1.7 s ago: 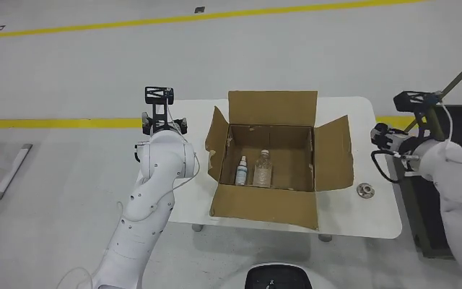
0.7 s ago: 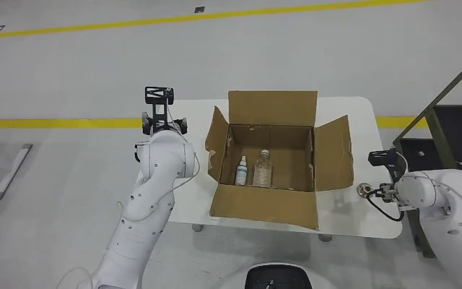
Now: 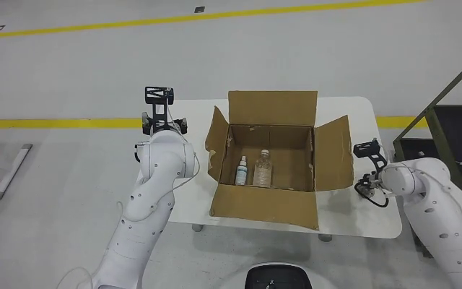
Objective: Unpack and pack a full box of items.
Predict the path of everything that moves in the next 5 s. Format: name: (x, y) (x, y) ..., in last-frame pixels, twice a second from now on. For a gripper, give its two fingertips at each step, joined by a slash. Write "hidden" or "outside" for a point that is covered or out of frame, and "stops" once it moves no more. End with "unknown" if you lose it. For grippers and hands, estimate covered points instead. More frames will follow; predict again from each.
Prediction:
round metal flange: (365, 191) (365, 191) (365, 191) (365, 182) (364, 156) (334, 144) (286, 165) (282, 176) (282, 180) stops
robot's right gripper: (357, 183)/(377, 180) (358, 189)/(378, 186) (358, 190)/(376, 188) (364, 188)/(369, 187) (372, 145)/(375, 147) (330, 140)/(332, 141) (285, 163)/(289, 163) (277, 173)/(284, 171) (263, 162)/(293, 159) (339, 120)/(347, 129) (348, 129)/(348, 129)

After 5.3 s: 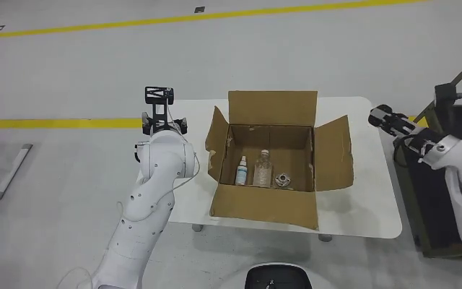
brown cardboard box: (273, 159) (271, 159) (267, 159) (266, 159) (268, 159) (268, 159) (269, 159) (269, 160) (269, 162) (269, 163) (268, 170)
robot's left gripper: (140, 120)/(187, 121) (140, 120)/(188, 121) (159, 128)/(185, 133) (173, 136)/(174, 136) (202, 135)/(202, 135) (230, 140)/(230, 140) (237, 146)/(237, 146) (223, 130)/(241, 146) (195, 120)/(229, 144) (176, 122)/(213, 141) (175, 122)/(212, 141)
robot's right gripper: (370, 110)/(370, 111) (348, 129)/(348, 129) (301, 150)/(301, 150) (298, 156)/(298, 156) (336, 117)/(336, 117) (338, 111)/(338, 111) (321, 104)/(321, 105) (314, 101)/(315, 101) (328, 94)/(328, 95) (307, 104)/(307, 104) (301, 107)/(301, 107)

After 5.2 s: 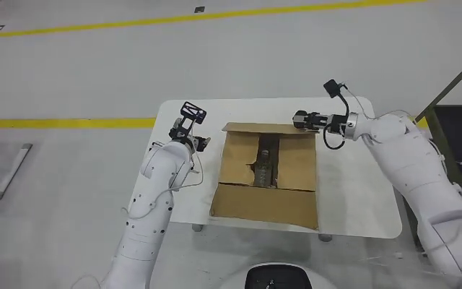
brown cardboard box: (267, 174) (267, 175) (267, 175) (267, 175) (271, 176) (275, 174) (274, 168) (274, 162) stops
robot's left gripper: (174, 122)/(211, 141) (178, 122)/(214, 143) (186, 141)/(205, 163) (200, 186)/(200, 186) (222, 205)/(222, 205) (219, 211)/(219, 211) (226, 206)/(226, 206) (228, 170)/(229, 172) (229, 166)/(229, 167) (202, 147)/(227, 175) (187, 155)/(217, 179)
robot's right gripper: (292, 119)/(292, 119) (285, 136)/(285, 136) (286, 139)/(286, 139) (286, 141)/(286, 141) (285, 142)/(285, 142) (287, 140)/(287, 140) (287, 141)/(287, 141) (300, 123)/(300, 123) (284, 139)/(284, 139) (280, 143)/(280, 143) (279, 145)/(279, 144)

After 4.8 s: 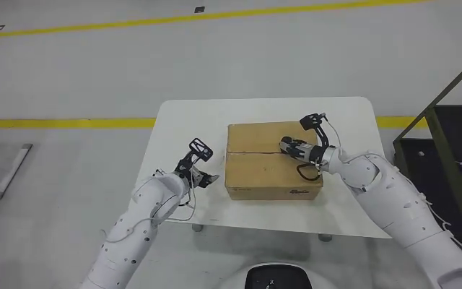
clear tape strip: (224, 156) (224, 156) (225, 155) (225, 152) (228, 146) (239, 143) (256, 147) (273, 150) stops
robot's left gripper: (189, 153)/(219, 179) (192, 152)/(222, 175) (197, 141)/(228, 162) (194, 135)/(228, 151) (197, 123)/(232, 139) (219, 107)/(253, 130) (263, 107)/(294, 140) (282, 101)/(312, 139) (213, 104)/(250, 129) (182, 125)/(222, 143) (182, 125)/(222, 143)
robot's right gripper: (279, 144)/(279, 144) (279, 146)/(279, 146) (279, 147)/(279, 147) (279, 145)/(280, 145) (279, 145)/(279, 145) (307, 125)/(307, 125) (347, 117)/(347, 117) (353, 118)/(353, 118) (323, 138)/(327, 141) (319, 144)/(328, 151) (306, 144)/(317, 148)

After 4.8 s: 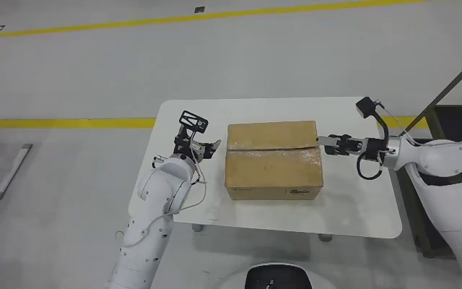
robot's left gripper: (182, 125)/(222, 143) (182, 125)/(222, 143) (182, 125)/(222, 143) (182, 125)/(222, 143) (182, 125)/(222, 143) (182, 125)/(222, 143) (182, 125)/(222, 143) (186, 125)/(226, 144) (210, 123)/(230, 135) (216, 128)/(217, 128) (192, 120)/(229, 139)
robot's right gripper: (317, 140)/(326, 145) (306, 144)/(313, 147) (307, 144)/(315, 148) (300, 150)/(310, 153) (281, 161)/(290, 162) (289, 156)/(289, 156) (305, 140)/(305, 140) (311, 142)/(311, 142) (311, 143)/(311, 143) (308, 140)/(315, 141) (316, 127)/(322, 128)

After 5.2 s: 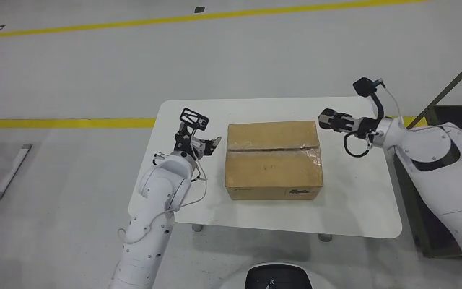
robot's left gripper: (182, 121)/(222, 140) (171, 134)/(182, 138) (160, 135)/(182, 142) (148, 134)/(192, 147) stops
robot's right gripper: (318, 118)/(318, 118) (307, 123)/(307, 123) (273, 134)/(273, 134) (238, 145)/(238, 145) (248, 144)/(248, 144) (267, 142)/(267, 142) (287, 144)/(287, 144) (312, 142)/(312, 142) (267, 134)/(267, 133) (229, 144)/(229, 143) (249, 144)/(249, 144)

